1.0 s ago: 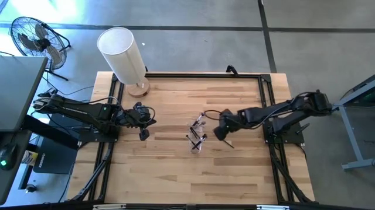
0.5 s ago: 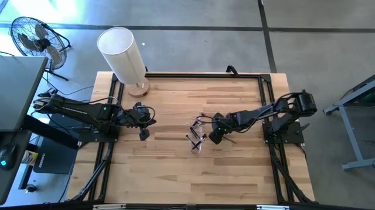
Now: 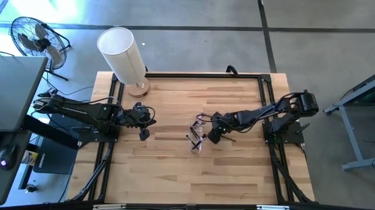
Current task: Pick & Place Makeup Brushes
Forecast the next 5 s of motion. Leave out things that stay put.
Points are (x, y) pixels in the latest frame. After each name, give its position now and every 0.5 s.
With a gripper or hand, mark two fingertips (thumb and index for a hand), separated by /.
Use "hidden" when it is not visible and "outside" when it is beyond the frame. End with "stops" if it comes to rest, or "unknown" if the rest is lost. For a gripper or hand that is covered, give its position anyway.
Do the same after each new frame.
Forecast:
black makeup brush: (226, 137) (226, 137) (226, 139) (226, 141) (209, 131) (196, 124) (195, 126) (194, 128) stops
robot's left gripper: (156, 122)/(156, 122) (156, 122)/(156, 122) (156, 122)/(156, 122) (156, 124)/(156, 124) (156, 124)/(156, 124) (157, 123)/(157, 123) (157, 123)/(157, 123) (157, 121)/(157, 121) (151, 118)/(151, 118) (148, 119)/(148, 119) (150, 122)/(150, 122)
robot's right gripper: (211, 132)/(213, 129) (212, 134)/(213, 131) (214, 133)/(214, 133) (217, 133)/(217, 133) (209, 125)/(209, 125) (192, 115)/(192, 115) (192, 125)/(193, 123) (201, 120)/(202, 116) (209, 114)/(209, 114) (209, 115)/(210, 115) (215, 122)/(215, 122)

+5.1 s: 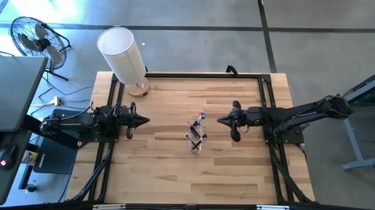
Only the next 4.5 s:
human hand: outside outside outside outside outside outside outside outside (11, 171)/(4, 164) (16, 164)/(8, 156)
robot's right gripper: (217, 122)/(217, 122) (232, 123)/(232, 123) (237, 126)/(237, 126) stops

